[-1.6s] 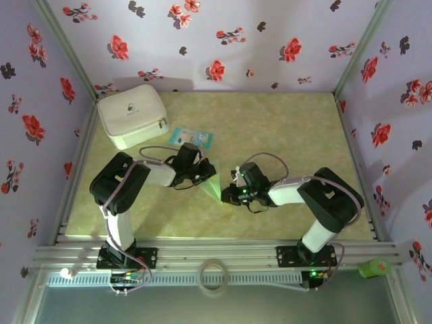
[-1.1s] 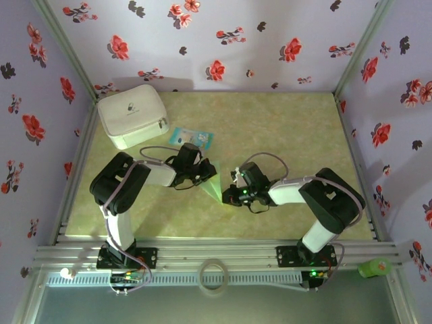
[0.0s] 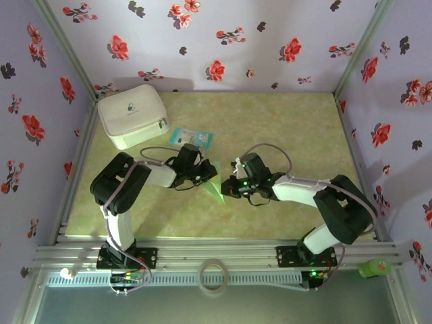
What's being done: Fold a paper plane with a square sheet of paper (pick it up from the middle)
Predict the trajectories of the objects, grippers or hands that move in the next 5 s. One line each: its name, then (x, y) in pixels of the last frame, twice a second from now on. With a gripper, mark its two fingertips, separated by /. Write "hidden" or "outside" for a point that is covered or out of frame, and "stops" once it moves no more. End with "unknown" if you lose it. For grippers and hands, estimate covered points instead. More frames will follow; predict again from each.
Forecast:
robot's left gripper: (217, 173)/(217, 173) (217, 173)/(217, 173) (217, 173)/(217, 173) (217, 173)/(217, 173) (217, 173)/(217, 173) (217, 173)/(217, 173) (217, 173)/(217, 173) (217, 173)/(217, 173) (215, 168)/(217, 167) (222, 182)/(222, 182) (219, 182)/(219, 182)
robot's right gripper: (221, 191)/(221, 191) (217, 192)/(217, 192) (220, 197)/(220, 197) (223, 202)/(223, 202) (226, 207)/(226, 207) (217, 189)/(217, 189) (214, 189)/(214, 189) (217, 191)/(217, 192) (221, 192)/(221, 192) stops

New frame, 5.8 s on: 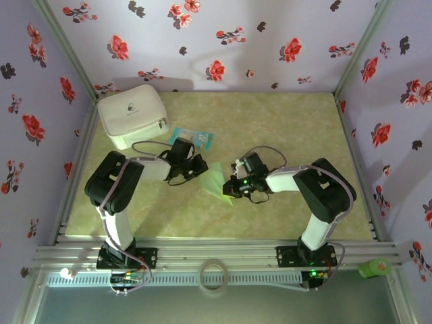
robot's left gripper: (206, 168)/(207, 168) (199, 159)/(200, 158) (221, 167)/(222, 166) (219, 179)/(220, 179) stops
robot's right gripper: (223, 193)/(223, 193) (224, 194)/(224, 194) (224, 194)/(224, 194) (225, 194)/(225, 194) (226, 184)/(226, 184) (220, 189)/(220, 189) (219, 189)/(220, 189) (225, 195)/(225, 195) (234, 206)/(234, 206) (230, 195)/(231, 195) (230, 190)/(230, 190)

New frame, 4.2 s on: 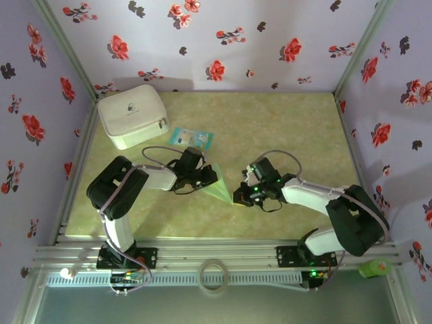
robot's left gripper: (216, 179)/(217, 179) (216, 179)/(216, 179) (215, 179)/(216, 179) (215, 179)/(216, 179) (215, 179)/(216, 179) (215, 179)/(216, 179) (215, 179)/(215, 179) (215, 174)/(217, 174) (220, 186)/(220, 186) (210, 178)/(210, 178) (202, 174)/(203, 173)
robot's right gripper: (233, 201)/(233, 202) (230, 194)/(231, 194) (229, 189)/(229, 189) (226, 193)/(226, 193) (226, 199)/(227, 199) (233, 200)/(234, 200) (224, 192)/(224, 192) (225, 194)/(225, 194) stops

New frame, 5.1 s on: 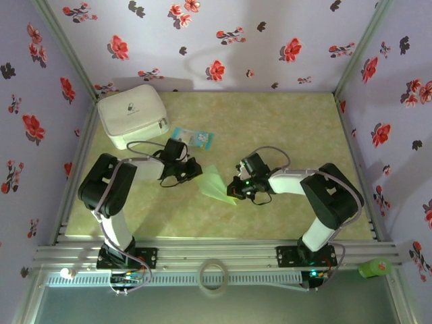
robot's left gripper: (200, 173)/(201, 172) (198, 167)/(200, 166) (208, 167)/(209, 166) (203, 168)/(204, 167) (208, 156)/(210, 156) (216, 175)/(218, 175) (215, 178)/(216, 178) stops
robot's right gripper: (228, 195)/(228, 195) (230, 195)/(230, 195) (230, 195)/(230, 195) (230, 195)/(230, 195) (230, 195)/(230, 195) (232, 189)/(237, 191) (238, 200)/(244, 204) (238, 201)/(243, 205) (235, 194)/(240, 198) stops

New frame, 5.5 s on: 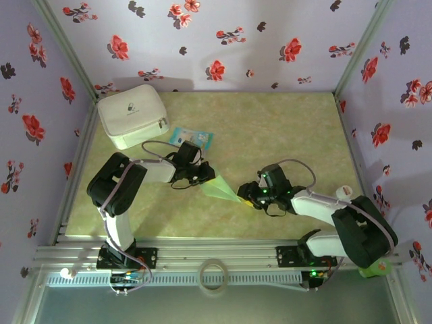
light green folded paper: (215, 185) (215, 185) (215, 185) (219, 181) (232, 167) hidden (229, 180) stops
robot's left gripper: (213, 177)/(215, 177) (213, 177)/(214, 177) (213, 177)/(214, 177) (212, 176)/(215, 174) (194, 150)/(201, 148) (165, 161)/(173, 157) (161, 165)/(169, 160) (186, 161)/(192, 158) (202, 166)/(206, 164) (219, 169)/(221, 167) (219, 173)/(220, 172)
robot's right gripper: (238, 194)/(244, 199) (236, 197)/(241, 202) (233, 192)/(237, 196) (235, 194)/(235, 194) (252, 166)/(252, 166) (261, 168)/(261, 168) (225, 196)/(230, 190) (234, 183)/(236, 184) (228, 187)/(228, 188) (225, 187)/(227, 188) (227, 182)/(231, 184)

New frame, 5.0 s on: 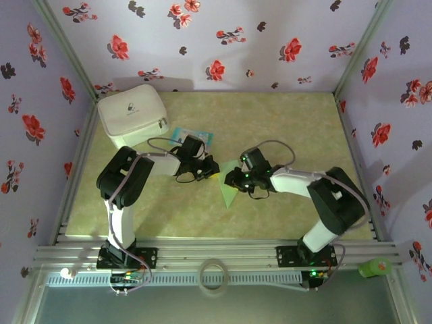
robot's left gripper: (219, 173)/(220, 172) (218, 172)/(219, 172) (218, 172)/(219, 172) (218, 172)/(218, 172) (218, 172)/(218, 172) (218, 172)/(218, 172) (218, 172)/(218, 172) (217, 173)/(218, 172) (219, 164)/(221, 162) (223, 165)/(225, 164) (224, 169)/(224, 168)
robot's right gripper: (226, 182)/(231, 184) (240, 176)/(245, 181) (240, 178)/(245, 183) (236, 187)/(241, 193) (232, 182)/(237, 188) (233, 170)/(238, 175) (235, 168)/(238, 172) (236, 168)/(237, 169) stops

